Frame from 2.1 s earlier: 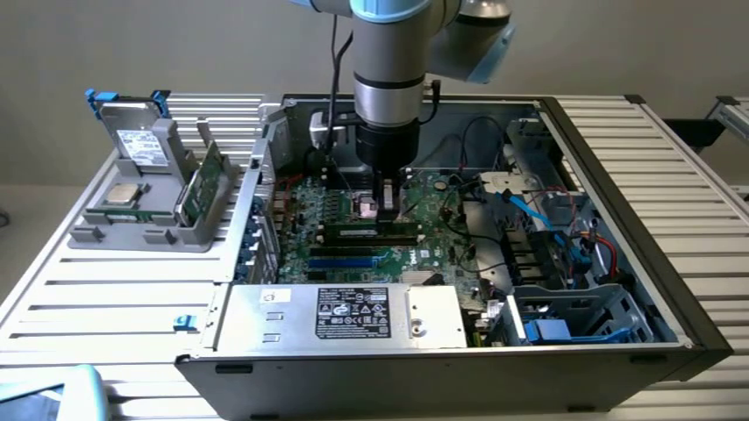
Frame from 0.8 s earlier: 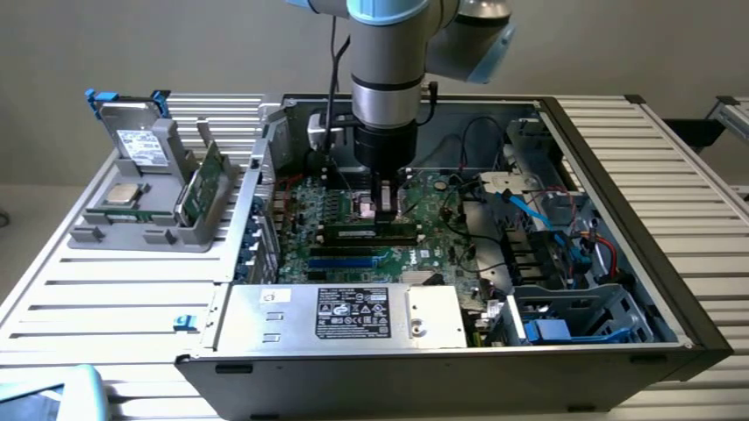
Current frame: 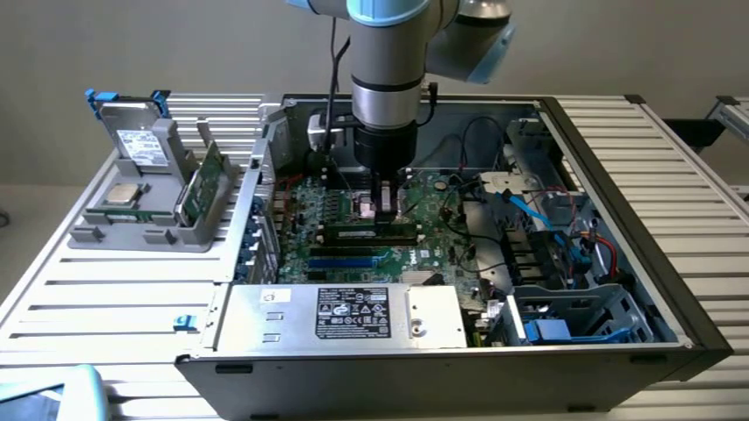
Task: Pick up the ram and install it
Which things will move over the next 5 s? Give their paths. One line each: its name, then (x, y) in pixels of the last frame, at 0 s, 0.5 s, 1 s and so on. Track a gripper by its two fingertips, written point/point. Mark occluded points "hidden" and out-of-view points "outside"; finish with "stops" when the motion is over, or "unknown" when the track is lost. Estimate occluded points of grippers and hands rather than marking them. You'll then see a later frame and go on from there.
gripper: (383, 228)/(383, 230) (383, 228)/(383, 230) (382, 229)/(383, 230) (382, 229)/(383, 231) (382, 229)/(383, 231) (383, 223)/(383, 229) (390, 214)/(391, 219) (399, 209)/(399, 214) stops

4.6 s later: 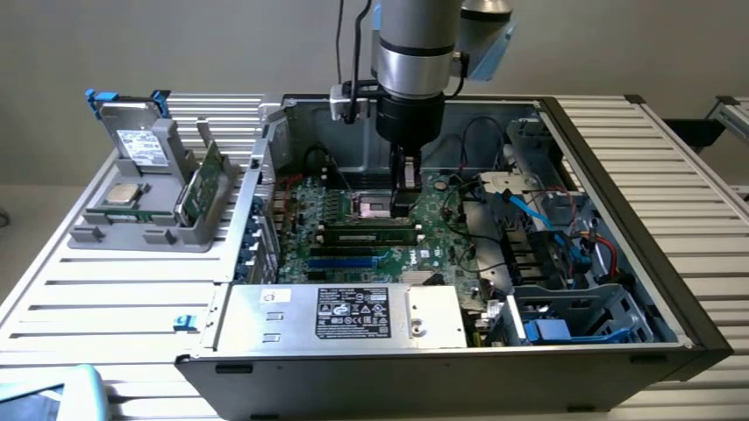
gripper: (399, 209)/(400, 214) (399, 209)/(400, 214) (399, 211)/(399, 212) (399, 213)/(399, 214) (400, 216)/(400, 217) (399, 217)/(400, 217) (399, 219)/(399, 219) (399, 223)/(399, 224) stops

